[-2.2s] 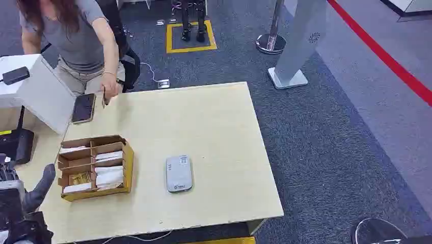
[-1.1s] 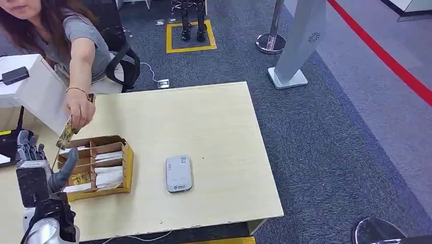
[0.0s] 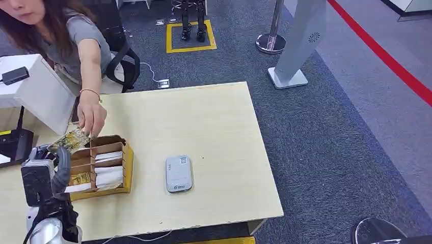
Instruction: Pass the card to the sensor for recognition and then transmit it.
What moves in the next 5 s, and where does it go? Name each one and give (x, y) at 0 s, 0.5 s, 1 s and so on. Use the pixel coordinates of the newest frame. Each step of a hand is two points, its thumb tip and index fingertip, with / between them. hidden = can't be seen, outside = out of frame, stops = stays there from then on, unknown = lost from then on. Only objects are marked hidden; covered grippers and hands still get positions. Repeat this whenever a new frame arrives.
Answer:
yellow patterned card: (71, 140) (101, 135) (140, 129) hidden hidden hidden hidden (90, 120) (49, 122) (60, 111) (82, 101)
robot hand: (63, 149)/(55, 146) (95, 140)/(85, 136) (143, 136)/(139, 129) (176, 151)/(175, 142) (186, 163)/(188, 154) (184, 160)/(186, 152) (164, 137)/(163, 129) (83, 127)/(77, 123) (38, 130)/(29, 127) (45, 127)/(21, 119) (55, 134)/(14, 122)
human hand on the right: (81, 125)/(86, 135) (35, 7)/(25, 1) (68, 5)/(63, 0) (72, 29)/(70, 20) (88, 91)/(87, 100) (90, 97)/(90, 109) (88, 101)/(93, 116) (87, 101)/(93, 114) (65, 104)/(73, 111) (58, 96)/(67, 101) (74, 85)/(82, 92)

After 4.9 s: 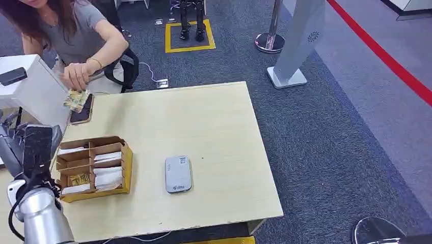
yellow patterned card: (76, 100) (104, 104) (109, 106) stops
robot hand: (57, 127)/(16, 113) (47, 162)/(4, 159) (41, 169)/(0, 166) (61, 185)/(24, 151) (75, 194)/(48, 157) (74, 206)/(51, 167) (74, 207)/(53, 168) (99, 202)/(85, 163) (111, 204)/(102, 164) stops
human hand on the right: (68, 83)/(76, 90) (96, 94)/(103, 100) (88, 91)/(88, 100) (87, 88)/(90, 100) (85, 90)/(86, 100) (84, 89)/(85, 100) (88, 96)/(90, 107) (85, 106)/(89, 117) (90, 107)/(94, 118) stops

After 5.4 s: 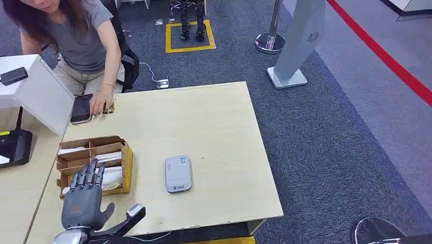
yellow cardboard box with dividers: (95, 167) (95, 167) (95, 167) (95, 167) (95, 167) (95, 167) (95, 167) (95, 167) (96, 171) (95, 174) (95, 176)
robot hand: (111, 204)/(103, 164) (112, 206)/(105, 166) (113, 207)/(107, 168) (113, 208)/(109, 170) (106, 209)/(101, 173) (102, 208)/(94, 170) (105, 205)/(97, 167) (104, 200)/(101, 176) (101, 191)/(101, 184) (101, 189)/(101, 182) (96, 177)/(96, 169)

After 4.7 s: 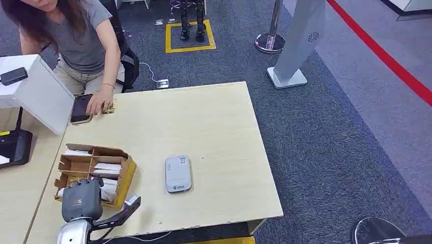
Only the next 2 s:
robot hand: (101, 188)/(101, 181) (93, 169)/(93, 161) (85, 156)/(84, 146) (77, 146)/(76, 136) (72, 140)/(70, 130)
human hand on the right: (89, 105)/(88, 115) (88, 96)/(91, 109) (82, 105)/(89, 119) (75, 126)/(84, 139) (70, 138)/(80, 151)

